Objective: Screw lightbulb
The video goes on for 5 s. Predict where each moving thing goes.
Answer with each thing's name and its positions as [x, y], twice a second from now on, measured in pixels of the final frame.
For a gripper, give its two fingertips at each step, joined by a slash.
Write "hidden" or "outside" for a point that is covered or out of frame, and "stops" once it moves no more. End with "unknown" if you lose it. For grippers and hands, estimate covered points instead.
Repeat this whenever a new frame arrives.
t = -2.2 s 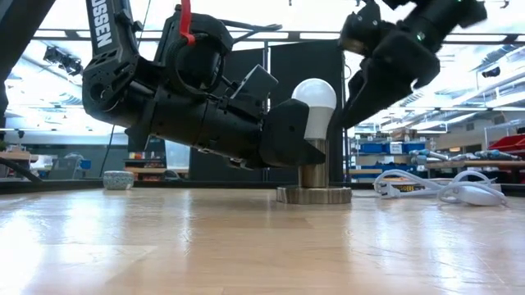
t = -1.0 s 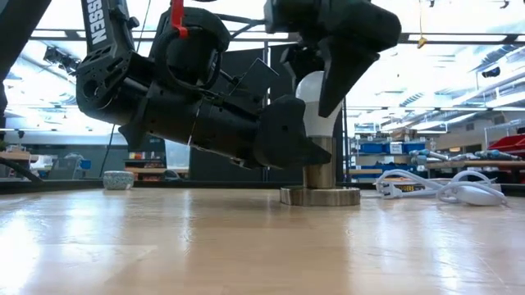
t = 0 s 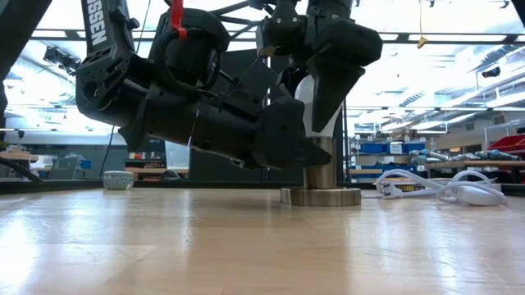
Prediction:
bundled white power cord: [441, 188] [441, 188] [441, 188] [441, 188] [441, 188] [441, 188] [441, 188] [441, 188] [441, 188] [448, 188] [455, 188]
robot's right gripper: [317, 132]/[296, 136] [322, 133]/[302, 136] [317, 134]/[307, 137] [298, 134]/[307, 137] [291, 132]/[305, 137] [287, 118]/[300, 128] [293, 60]/[299, 83] [339, 75]/[325, 85] [347, 99]/[337, 108] [327, 98]/[315, 112] [293, 107]/[287, 120]

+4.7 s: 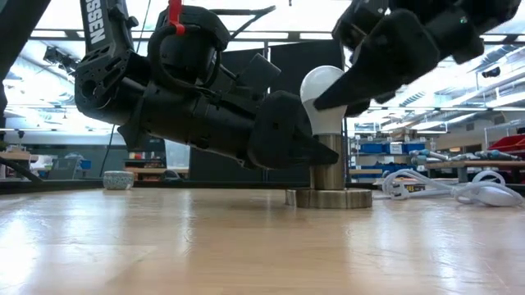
metal lamp base with socket: [328, 177] [329, 177] [330, 177] [329, 177] [328, 176] [326, 175] [323, 170] [317, 166] [313, 165] [316, 162] [321, 170]
robot's left gripper: [322, 171]/[334, 173] [322, 171]/[335, 172] [323, 170]/[335, 171] [323, 170]/[336, 171] [323, 169]/[336, 169] [320, 166]/[333, 165] [316, 161]/[331, 159] [311, 160]/[326, 157] [308, 154]/[324, 153] [312, 153]/[327, 151] [315, 159]/[329, 159]
robot's right gripper: [314, 108]/[304, 121] [292, 107]/[287, 118] [307, 113]/[299, 122] [312, 112]/[302, 123] [307, 97]/[298, 109] [303, 100]/[299, 109] [296, 97]/[299, 108] [295, 97]/[303, 108] [293, 100]/[303, 111] [302, 107]/[303, 120] [337, 110]/[325, 116]

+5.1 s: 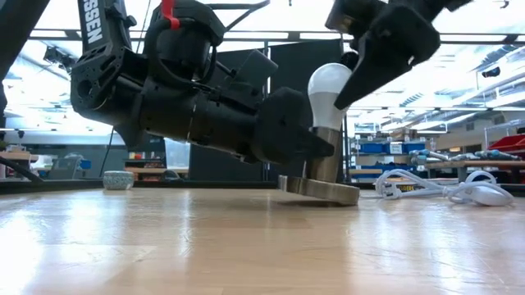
metal lamp base with socket: [322, 172] [323, 172] [324, 172] [325, 172] [323, 170] [322, 168] [321, 168] [321, 169] [322, 172] [328, 177] [336, 178]
bundled white power cord: [445, 188] [445, 188] [445, 188] [445, 188] [445, 188] [445, 188] [445, 188] [445, 188] [445, 188] [449, 188] [458, 188]
robot's left gripper: [317, 159]/[331, 159] [319, 159]/[333, 160] [320, 160]/[334, 160] [320, 160]/[334, 160] [318, 160]/[332, 159] [314, 159]/[329, 159] [313, 160]/[328, 158] [313, 160]/[328, 158] [315, 165]/[330, 164] [319, 171]/[332, 174] [328, 174]/[339, 177]
robot's right gripper: [337, 106]/[322, 112] [338, 122]/[312, 124] [339, 122]/[309, 121] [338, 123]/[314, 122] [326, 118]/[316, 123] [310, 115]/[321, 125] [301, 113]/[319, 124] [307, 89]/[319, 104] [349, 71]/[340, 84] [378, 142]/[357, 139] [349, 110]/[333, 124]

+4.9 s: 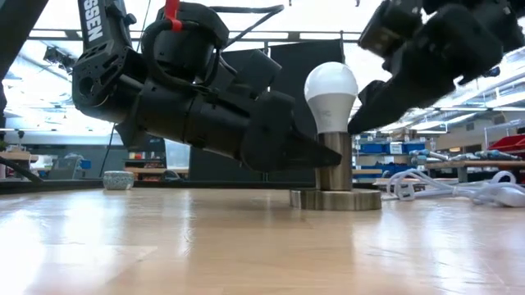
white lightbulb: [331, 95] [334, 93] [343, 91] [356, 90] [352, 90] [349, 90] [348, 91] [348, 93] [351, 92] stops
metal lamp base with socket: [335, 178] [339, 178] [349, 178] [363, 178] [360, 177] [358, 177] [356, 177] [355, 177] [357, 178] stops
bundled white power cord: [457, 188] [464, 188] [471, 188] [477, 188] stops
robot's left gripper: [326, 174]/[337, 177] [328, 174]/[339, 176] [327, 176]/[338, 178] [324, 178]/[336, 180] [327, 176]/[343, 176] [350, 178]/[374, 177] [350, 181]/[366, 181] [349, 184]/[366, 184] [350, 186]/[366, 187] [355, 190]/[370, 192] [354, 191]/[370, 193]
robot's right gripper: [357, 120]/[340, 133] [312, 112]/[303, 121] [336, 120]/[324, 129] [359, 109]/[346, 119] [357, 109]/[345, 118] [353, 105]/[342, 116] [352, 104]/[342, 115] [367, 111]/[353, 119] [397, 95]/[372, 105] [400, 94]/[357, 104] [378, 103]/[331, 108]

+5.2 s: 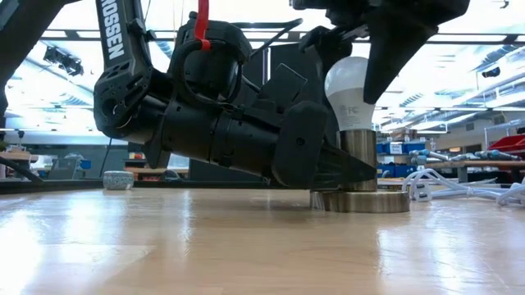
robot's left gripper: [354, 190]/[370, 193] [355, 189]/[370, 191] [355, 188]/[370, 189] [350, 187]/[367, 186] [350, 184]/[367, 182] [351, 180]/[368, 178] [350, 185]/[366, 184] [350, 184]/[366, 183] [354, 186]/[370, 186] [355, 190]/[371, 191] [357, 190]/[372, 191]
robot's right gripper: [369, 103]/[326, 109] [356, 105]/[330, 112] [358, 104]/[343, 115] [341, 105]/[347, 115] [332, 104]/[346, 115] [342, 94]/[338, 106] [349, 94]/[339, 109] [351, 80]/[332, 102] [402, 80]/[361, 94] [412, 88]/[372, 100] [385, 128]/[353, 138]

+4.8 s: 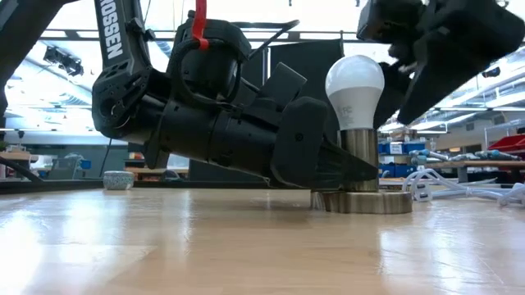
white lightbulb: [355, 89] [355, 89] [355, 89] [355, 89] [355, 89] [354, 89] [355, 91] [347, 92] [336, 93] stops
metal lamp base with socket: [360, 179] [361, 179] [361, 179] [361, 179] [361, 179] [360, 178] [357, 177] [353, 176] stops
robot's left gripper: [356, 190]/[372, 191] [357, 190]/[372, 190] [357, 189]/[372, 189] [357, 189]/[372, 189] [357, 189]/[372, 189] [356, 188]/[371, 188] [355, 188]/[371, 188] [348, 182]/[365, 180] [343, 177]/[361, 175] stops
robot's right gripper: [401, 122]/[366, 131] [345, 96]/[323, 114] [328, 87]/[314, 108] [327, 95]/[316, 111] [326, 95]/[316, 111] [325, 96]/[319, 109] [327, 98]/[324, 114] [319, 100]/[323, 115] [290, 107]/[304, 114] [297, 104]/[310, 109] [315, 101]/[323, 111]

